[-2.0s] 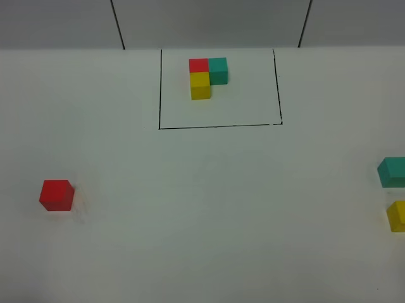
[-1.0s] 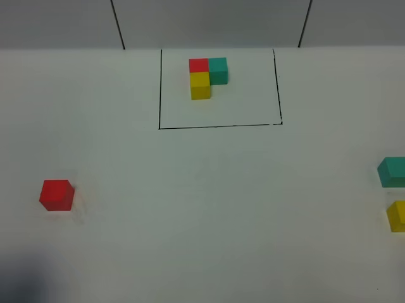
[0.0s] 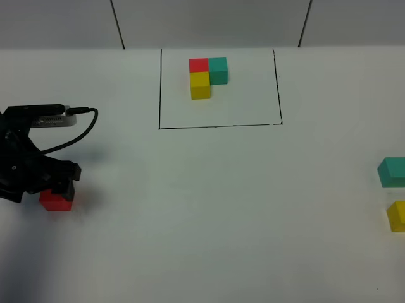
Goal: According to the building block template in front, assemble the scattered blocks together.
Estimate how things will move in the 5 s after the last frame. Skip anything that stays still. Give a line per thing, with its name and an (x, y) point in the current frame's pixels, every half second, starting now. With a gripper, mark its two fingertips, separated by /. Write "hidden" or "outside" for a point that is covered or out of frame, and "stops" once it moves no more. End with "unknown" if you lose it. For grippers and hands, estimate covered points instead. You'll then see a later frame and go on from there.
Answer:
red cube: (57, 195) (57, 195) (57, 195) (55, 196) (75, 168) hidden (199, 122) (217, 123) (223, 130) (221, 138) (221, 138)
left gripper: (69, 199)/(18, 201) (74, 199)/(23, 202) (76, 206)/(32, 210) (69, 209)/(40, 211) (90, 182)/(62, 179) (134, 151)/(127, 138) (184, 143)/(183, 123) (212, 146)/(213, 121) (217, 154)/(219, 128) (217, 161)/(218, 135) (217, 161)/(218, 135)

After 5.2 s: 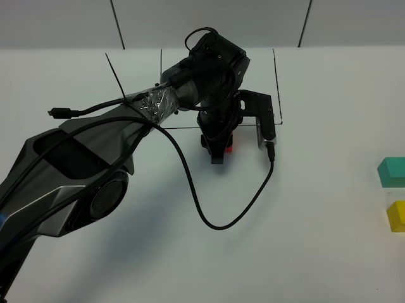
left gripper: (217, 161)/(218, 135) (223, 164)/(220, 128) (224, 132)/(213, 98) (167, 124)/(155, 101) (74, 149)/(69, 137) (0, 169)/(0, 165) outside outside outside outside outside

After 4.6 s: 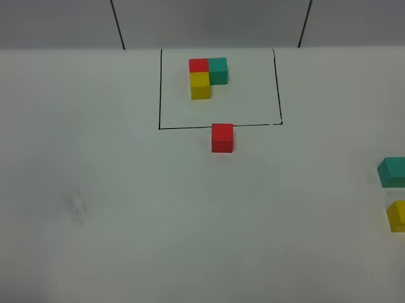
teal cube: (394, 172) (394, 172) (394, 172) (394, 172) (394, 172) (394, 172) (394, 172) (394, 172) (394, 172) (395, 172) (371, 163)
right gripper: outside outside outside outside outside outside (394, 171)/(404, 167) (380, 168)/(404, 166) (381, 173)/(404, 172) (379, 179)/(404, 178) (360, 173)/(381, 167)

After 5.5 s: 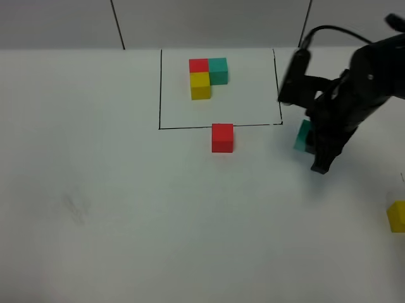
teal cube: (308, 137) (272, 134) (265, 136) (258, 137) (252, 138) (249, 138) (245, 138) stops
right gripper: (310, 153)/(318, 132) (278, 147)/(277, 126) (270, 148)/(269, 127) (262, 148)/(261, 127) (256, 149)/(255, 128) (253, 149)/(253, 128) (249, 149)/(249, 128) (248, 149)/(247, 128) stops

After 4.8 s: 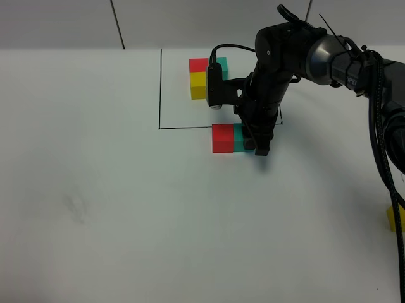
yellow cube: (402, 216) (402, 216) (402, 216) (402, 216) (402, 216) (402, 216) (402, 216) (402, 216) (403, 217) (388, 217) (304, 194)
right gripper: (248, 149)/(247, 128) (247, 145)/(246, 120) (285, 135)/(289, 100) (374, 160)/(386, 152) (395, 185)/(404, 184) (393, 201)/(404, 200) (391, 207)/(404, 206) (388, 216)/(404, 214) (388, 226)/(404, 224) (380, 226)/(391, 224) (290, 201)/(324, 200)

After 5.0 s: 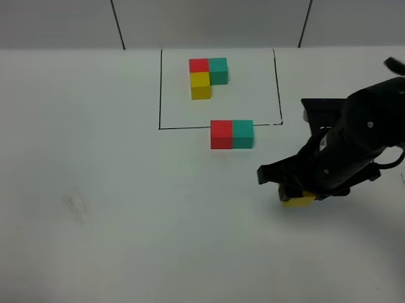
yellow cube: (297, 193) (263, 173) (230, 171) (219, 167) (216, 164) (218, 160) (220, 156) (220, 155) stops
right gripper: (283, 199)/(318, 198) (243, 183)/(275, 182) (214, 179)/(245, 178) (204, 176)/(233, 173) (201, 173)/(229, 170) (204, 168)/(232, 166) (206, 164)/(234, 163) (206, 163)/(234, 162) stops

